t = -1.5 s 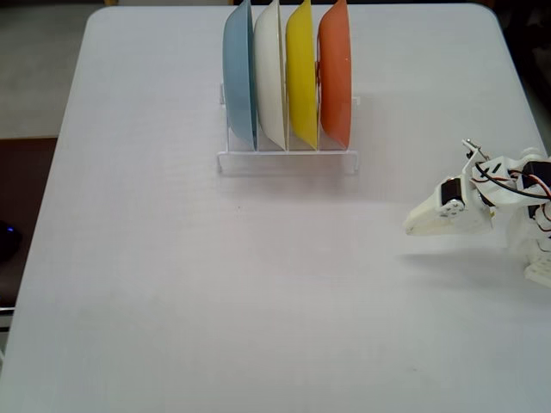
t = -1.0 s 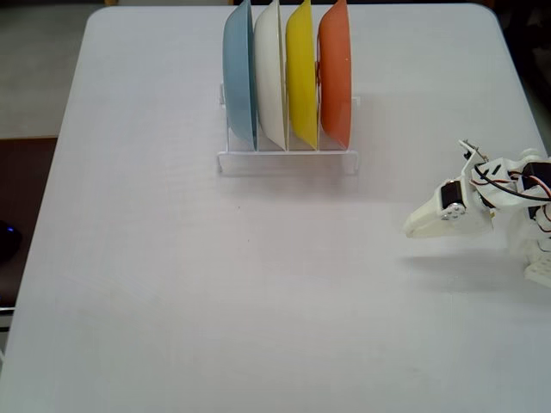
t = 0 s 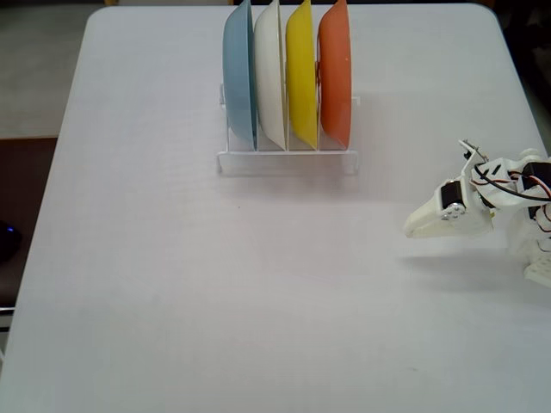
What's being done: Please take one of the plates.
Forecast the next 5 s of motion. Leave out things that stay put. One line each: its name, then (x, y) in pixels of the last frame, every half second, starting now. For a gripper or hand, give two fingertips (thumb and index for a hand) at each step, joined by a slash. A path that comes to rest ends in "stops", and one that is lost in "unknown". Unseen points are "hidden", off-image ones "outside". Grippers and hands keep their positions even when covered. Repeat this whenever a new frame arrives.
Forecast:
orange plate: (335, 74) (335, 74) (335, 74) (335, 74) (335, 74) (335, 74) (335, 74) (335, 74) (337, 73) (345, 52) (356, 19)
gripper: (406, 232)/(406, 232) (414, 156)/(414, 156) (402, 94)/(402, 94) (395, 67)/(373, 58) (373, 57)/(347, 51) (363, 56)/(336, 53) (351, 55)/(327, 53) (341, 55)/(323, 54) (338, 56)/(336, 56) (347, 12)/(345, 12) outside

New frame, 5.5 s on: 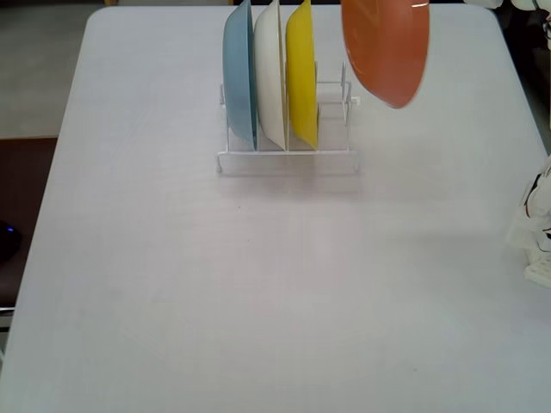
orange plate: (385, 22) (362, 25) (350, 3) (312, 26) (259, 56) (234, 72) (234, 75) (238, 74) (241, 84) (244, 94) (180, 129)
human hand: outside outside outside outside outside outside (152, 3)/(190, 16) (163, 12)/(190, 35) (167, 20)/(191, 46) (171, 28)/(193, 57) (122, 57)/(141, 85)
gripper: outside outside outside outside outside outside outside outside (319, 1)/outside (316, 14)/(316, 13) (282, 73)/(291, 26)

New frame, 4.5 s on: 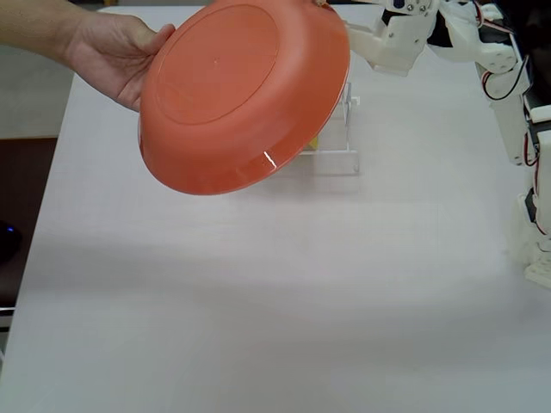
orange plate: (244, 94) (180, 129) (117, 165) (119, 157) (114, 157) hidden hidden hidden hidden hidden hidden
human hand: (171, 28)/(193, 57) (122, 57)/(141, 85) (72, 86)/(90, 112) (69, 82)/(88, 107) (64, 80)/(84, 104) outside outside outside outside outside outside
gripper: (316, 14)/(316, 13) (282, 73)/(291, 26) (313, 73)/(323, 5) (332, 102)/(328, 38) (391, 53)/outside (444, 17)/outside outside outside (399, 156)/(392, 107) (393, 204)/(376, 167) (400, 234)/(379, 205)

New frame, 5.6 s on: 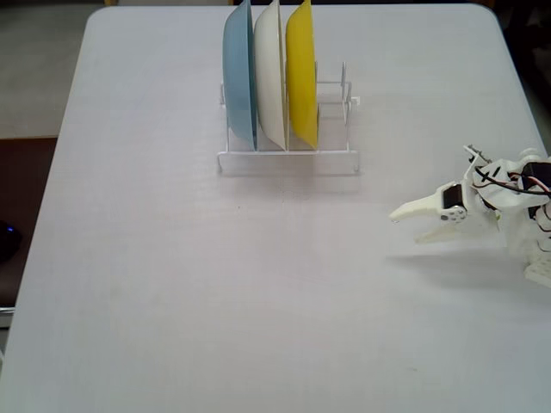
gripper: (412, 237)/(393, 219) (413, 230)/(397, 215) (412, 229)/(398, 217) (412, 228)/(400, 218) (414, 230)/(413, 229) (415, 239)/(414, 239) (423, 243)/(423, 243) stops

